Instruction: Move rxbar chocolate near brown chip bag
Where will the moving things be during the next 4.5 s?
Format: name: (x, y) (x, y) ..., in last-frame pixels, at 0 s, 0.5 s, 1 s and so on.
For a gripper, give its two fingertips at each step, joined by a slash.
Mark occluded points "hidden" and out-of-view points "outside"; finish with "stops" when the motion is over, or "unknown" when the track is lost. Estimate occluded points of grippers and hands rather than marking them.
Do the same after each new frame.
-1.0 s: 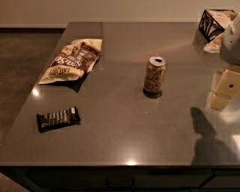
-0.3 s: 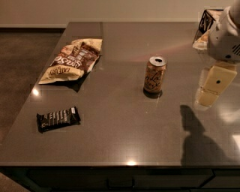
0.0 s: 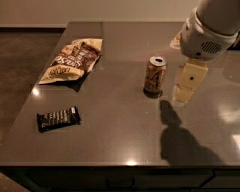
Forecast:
robot gripper with beige fingers: (178, 104)/(171, 45) (145, 105)/(139, 48) (118, 112)/(114, 54) (100, 126)/(98, 70) (88, 137)/(87, 81) (80, 137)/(80, 89) (75, 132)/(76, 99) (74, 122)/(75, 110) (77, 111)/(78, 107) (84, 103)/(84, 100)

